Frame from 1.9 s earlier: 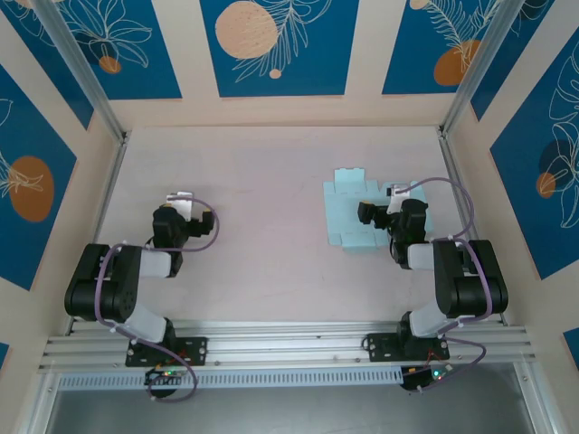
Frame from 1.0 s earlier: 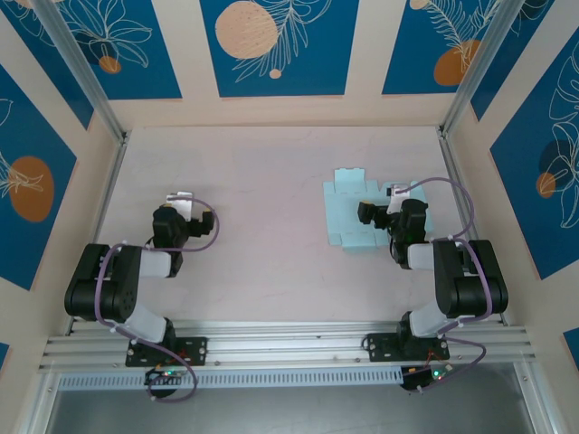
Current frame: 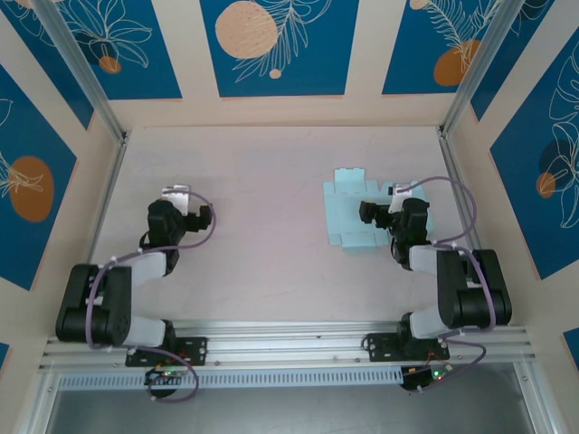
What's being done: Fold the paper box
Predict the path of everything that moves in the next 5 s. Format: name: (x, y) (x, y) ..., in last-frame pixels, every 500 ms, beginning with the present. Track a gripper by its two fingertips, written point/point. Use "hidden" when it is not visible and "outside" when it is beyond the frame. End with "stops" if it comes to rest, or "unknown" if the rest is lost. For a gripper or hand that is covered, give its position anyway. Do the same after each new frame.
robot's left gripper: (174, 200)/(205, 203) (191, 196)/(220, 196) (231, 202)/(258, 202) (251, 204)/(276, 205) (256, 203)/(281, 205) (259, 204)/(284, 206) (262, 205)/(287, 207) (292, 197)/(312, 203) (328, 167)/(342, 176) (320, 177)/(335, 183) (335, 181)/(339, 181)
robot's right gripper: (367, 201)/(396, 200) (381, 193)/(411, 204) (354, 222)/(385, 232) (341, 171)/(370, 171) (344, 160)/(365, 163) (345, 170)/(359, 172) (349, 172)/(354, 173) (349, 177)/(354, 178) (362, 170)/(372, 174) stops

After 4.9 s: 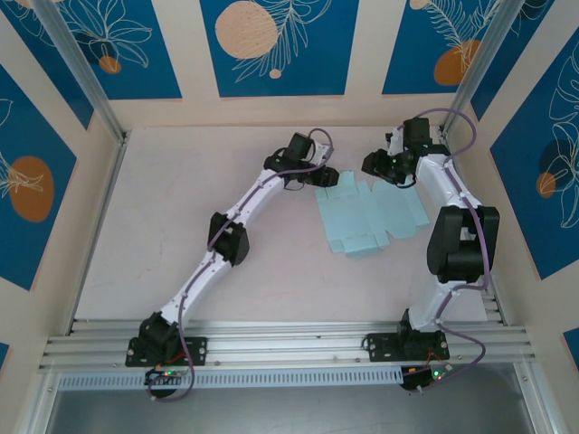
light blue paper box: (369, 211) (354, 202) (323, 181) (308, 181) (309, 188) (311, 186) (312, 184) (308, 172) (301, 181) (297, 189) (292, 194)
robot's left gripper: (332, 180)/(340, 181) (334, 174)/(334, 174) (294, 136)/(294, 136) (289, 150)/(289, 150) (288, 152)/(288, 152) (266, 121)/(267, 154) (246, 101)/(263, 124) (241, 132)/(262, 160) (245, 143)/(264, 171) (256, 169)/(259, 175) (254, 175)/(255, 176)
robot's right gripper: (364, 168)/(376, 173) (362, 167)/(376, 170) (327, 162)/(342, 154) (302, 151)/(313, 133) (299, 158)/(302, 153) (305, 163)/(305, 162) (319, 145)/(320, 144) (318, 134)/(318, 134) (311, 150)/(311, 149) (306, 154)/(306, 153) (299, 170)/(304, 168)

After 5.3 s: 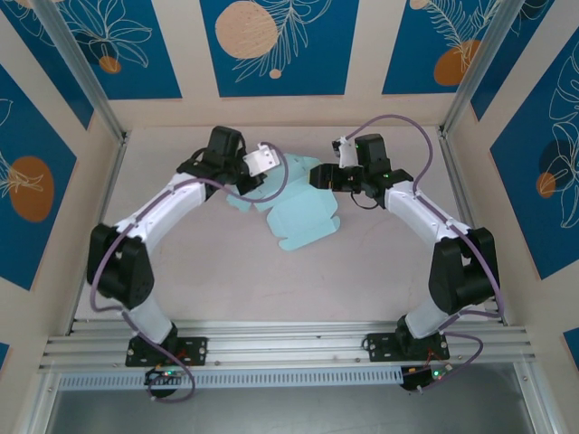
light blue paper box: (289, 197) (290, 191) (293, 191) (293, 193) (288, 195) (287, 195) (289, 192) (289, 194) (291, 205) (292, 217) (294, 228)
robot's left gripper: (265, 171)/(265, 172) (283, 169)/(283, 169) (288, 168)/(289, 170) (288, 168)/(289, 173) (278, 170)/(280, 179) (277, 168)/(279, 173) (279, 165)/(281, 171) (279, 164)/(281, 173) (282, 166)/(288, 187) (283, 147)/(292, 168) (281, 167)/(290, 185)
robot's right gripper: (309, 177)/(322, 178) (337, 174)/(356, 180) (327, 167)/(340, 175) (318, 154)/(329, 163) (314, 154)/(324, 163) (305, 158)/(315, 166) (300, 153)/(310, 164) (300, 156)/(307, 163) (301, 160)/(305, 164) (300, 162)/(304, 165) (301, 171)/(306, 175)

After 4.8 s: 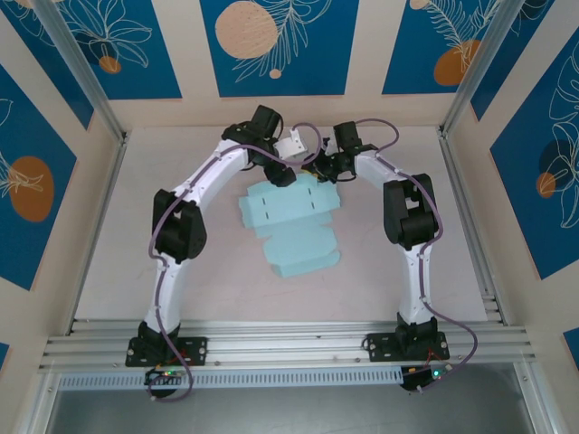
light blue paper box: (293, 223) (296, 236) (296, 236) (296, 236) (298, 231) (301, 226) (302, 220) (303, 213) (302, 206) (302, 199) (301, 195)
robot's left gripper: (281, 159)/(291, 178) (278, 174)/(285, 192) (275, 180)/(281, 193) (274, 190)/(279, 201) (272, 193)/(277, 205) (275, 197)/(275, 197) (285, 168)/(285, 168) (270, 177)/(270, 177) (272, 169)/(272, 169) stops
robot's right gripper: (301, 170)/(306, 173) (302, 173)/(307, 177) (307, 167)/(312, 171) (307, 167)/(312, 170) (307, 158)/(315, 163) (322, 158)/(337, 168) (355, 177)/(367, 188) (344, 190)/(353, 200) (330, 192)/(339, 200) (328, 186)/(337, 191) (330, 181)/(337, 185)

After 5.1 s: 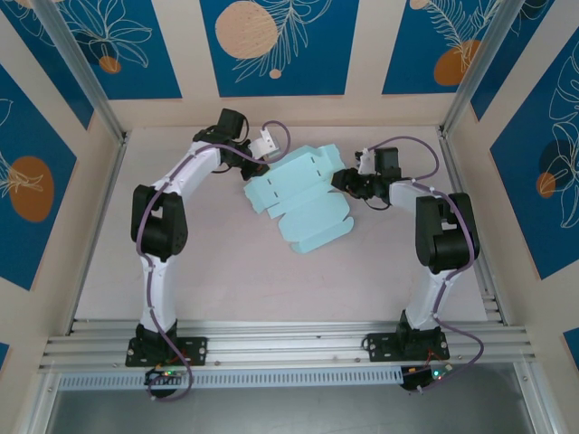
robot's left gripper: (270, 169)/(270, 169) (268, 169)/(268, 169) (272, 174)/(272, 174) (271, 172)/(271, 172) (273, 170)/(273, 170) (273, 170)/(273, 170) (277, 169)/(277, 169) (288, 171)/(288, 171) stops
robot's right gripper: (330, 181)/(336, 184) (327, 181)/(331, 183) (330, 178)/(339, 184) (331, 180)/(339, 186) (324, 182)/(329, 186) (319, 181)/(323, 186) (321, 182)/(325, 187) (341, 185)/(344, 190) (366, 159)/(370, 163) (345, 161)/(348, 165) (341, 181)/(345, 185)

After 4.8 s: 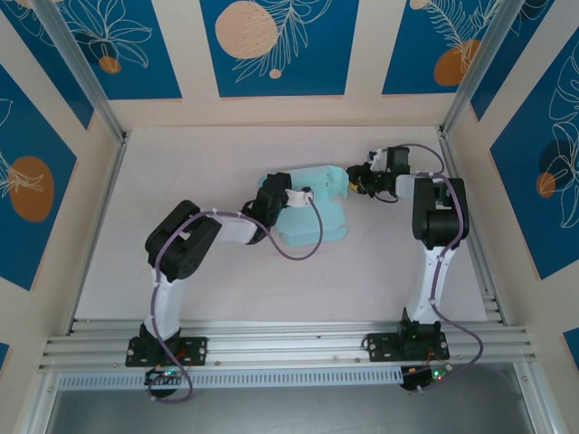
light blue paper box: (305, 203) (303, 203) (302, 202) (299, 202) (298, 202) (299, 200) (300, 202) (300, 202) (300, 202) (301, 203) (290, 216)
robot's left gripper: (287, 175)/(287, 175) (287, 175)/(287, 175) (287, 175)/(287, 175) (285, 175)/(285, 175) (282, 175)/(282, 175) (283, 175)/(283, 175) (285, 176)/(285, 176) (285, 176)/(285, 176) (284, 176)/(284, 178) (257, 140)/(282, 166) (210, 179)/(240, 178)
robot's right gripper: (341, 176)/(344, 180) (337, 181)/(341, 185) (330, 186)/(335, 189) (326, 185)/(333, 188) (319, 185)/(330, 187) (316, 187)/(327, 187) (318, 180)/(326, 180) (321, 182)/(326, 181) (324, 181)/(326, 181) (324, 183)/(326, 182) (315, 199)/(317, 199)

